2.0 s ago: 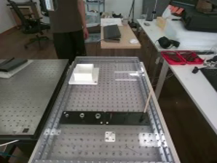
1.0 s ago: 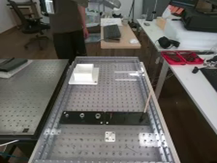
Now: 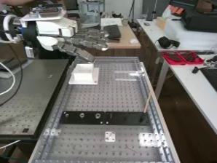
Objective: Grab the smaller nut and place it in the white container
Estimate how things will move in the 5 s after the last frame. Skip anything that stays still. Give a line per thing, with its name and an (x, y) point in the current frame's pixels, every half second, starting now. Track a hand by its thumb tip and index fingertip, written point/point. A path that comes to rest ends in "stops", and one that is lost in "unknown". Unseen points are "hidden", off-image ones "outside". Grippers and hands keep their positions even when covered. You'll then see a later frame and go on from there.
five-fingered robot hand: (94, 61)/(107, 48) (80, 84)/(94, 72) (76, 104)/(88, 92) (76, 117)/(87, 104) (76, 120)/(87, 108) (76, 124)/(86, 114) (76, 127)/(87, 116) (76, 130)/(87, 119) (76, 133)/(87, 122) (76, 134)/(87, 124) (76, 135)/(87, 124)
human hand in black glove on the left: outside (51, 19)/(58, 15) (51, 23)/(57, 19) (50, 29)/(55, 25) (51, 32)/(56, 28) (51, 34)/(56, 31) (51, 36)/(56, 33) (51, 38)/(56, 34) stops

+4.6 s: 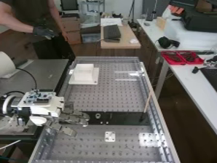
five-fingered robot hand: (76, 135)/(87, 124) (76, 135)/(87, 124) (77, 135)/(88, 124) (78, 135)/(89, 124) (79, 135)/(90, 124) (79, 134)/(90, 123) (81, 127)/(92, 115) (85, 107)/(94, 95) (94, 71)/(100, 63) (98, 69)/(103, 62) (101, 68)/(105, 61)
human hand in black glove on the left: (50, 39)/(56, 36) (50, 39)/(56, 36) (51, 39)/(56, 36) (51, 39)/(57, 36) (52, 39)/(58, 36) (52, 38)/(59, 35) (52, 34)/(59, 30) (54, 24)/(61, 19) (59, 16)/(67, 11) (62, 18)/(69, 13) (65, 19)/(72, 15)
bare human hand on the right: (64, 39)/(67, 42) (65, 39)/(68, 42) (65, 39)/(68, 42) (65, 39)/(68, 42) (65, 39)/(68, 42) (66, 39)/(68, 42) (66, 39)/(69, 42) (67, 39)/(70, 42) (69, 38)/(72, 41) (71, 38)/(73, 41) (72, 37)/(75, 40)

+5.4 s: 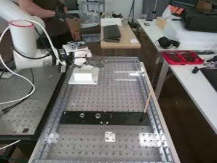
five-fingered robot hand: (103, 66)/(107, 60) (105, 64)/(108, 59) (108, 52)/(114, 44) (110, 43)/(119, 33) (110, 42)/(121, 31) (110, 41)/(122, 28) (107, 41)/(121, 27) (104, 42)/(118, 27) (100, 42)/(116, 27) (100, 43)/(115, 28) (101, 45)/(116, 29)
bare human hand on the right: (73, 37)/(76, 40) (85, 34)/(89, 35) outside outside outside (106, 32)/(112, 31) outside outside outside outside outside

